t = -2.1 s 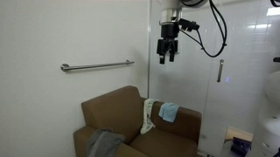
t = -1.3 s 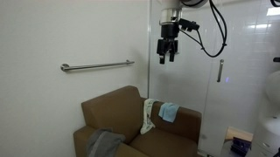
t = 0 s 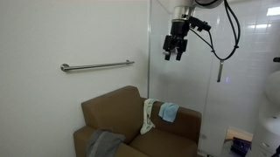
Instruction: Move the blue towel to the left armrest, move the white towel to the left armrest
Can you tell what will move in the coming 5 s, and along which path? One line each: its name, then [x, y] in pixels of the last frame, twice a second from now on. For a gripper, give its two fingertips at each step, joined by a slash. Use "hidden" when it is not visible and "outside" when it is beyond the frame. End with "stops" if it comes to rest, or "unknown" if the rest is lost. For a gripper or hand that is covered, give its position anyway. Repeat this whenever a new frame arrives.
gripper: [178, 60]/[168, 60] [178, 60]/[168, 60] [178, 60]/[168, 60] [178, 62]/[168, 63] [178, 79]/[169, 80] [177, 79]/[167, 80] [177, 79]/[167, 80] [176, 74]/[166, 75] [178, 74]/[167, 74] [178, 74]/[167, 74] [174, 71]/[163, 71]

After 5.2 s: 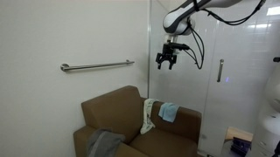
gripper: [170, 70]/[160, 69] [167, 77]/[157, 78] [170, 80]/[160, 81] [173, 81]/[163, 83] [171, 99]/[162, 101] [163, 106]/[155, 105] [165, 108]/[156, 108] [162, 113]/[153, 113] stops

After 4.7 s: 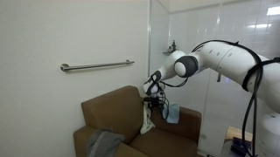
light blue towel: [171, 113] [171, 113] [171, 113] [171, 113] [171, 113] [171, 113] [171, 113] [171, 113] [169, 112] [166, 111] [163, 111]
gripper: [161, 114]/[153, 113] [161, 114]/[153, 113] [161, 114]/[153, 113] [165, 113]/[157, 112] [169, 111]/[161, 110] [168, 110]/[160, 108] [170, 105]/[162, 103] [174, 107]/[166, 105] [171, 108]/[165, 106] [168, 107]/[166, 106] [165, 108]/[164, 108]

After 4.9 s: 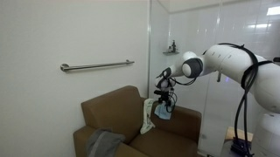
light blue towel: [164, 110] [159, 112] [158, 116] [161, 120] [163, 123] [163, 132] [164, 136] [156, 137] [147, 137] [136, 141] [128, 144]
gripper: [165, 108]/[165, 108] [160, 109]/[159, 109] [160, 114]/[160, 114] [165, 118]/[164, 118] [164, 118]/[164, 118] [163, 124]/[163, 124] [164, 128]/[163, 128] [152, 125]/[152, 125] [149, 125]/[148, 125] [134, 131]/[134, 131] [126, 136]/[126, 136]

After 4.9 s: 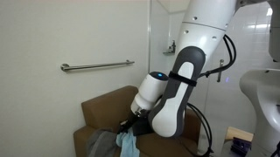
light blue towel: [128, 144] [127, 147] [126, 150] [125, 149] [125, 148] stops
gripper: [127, 134]/[126, 134] [124, 146]/[123, 146] [124, 148]/[124, 148] [129, 153]/[128, 153] [131, 155]/[127, 155] [136, 153]/[124, 154] [141, 151]/[124, 153] [143, 145]/[126, 145] [158, 135]/[142, 134] [166, 125]/[151, 123] [162, 122]/[148, 120]

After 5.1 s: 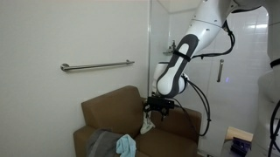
gripper: [161, 121]/[147, 118] [163, 103]/[151, 101] [162, 90]/[151, 88] [161, 90]/[151, 88] [159, 91]/[149, 90] [159, 90]/[150, 88] [157, 92]/[150, 89] [156, 94]/[149, 92] [154, 97]/[148, 95] [155, 96]/[152, 94] [163, 100]/[158, 100]

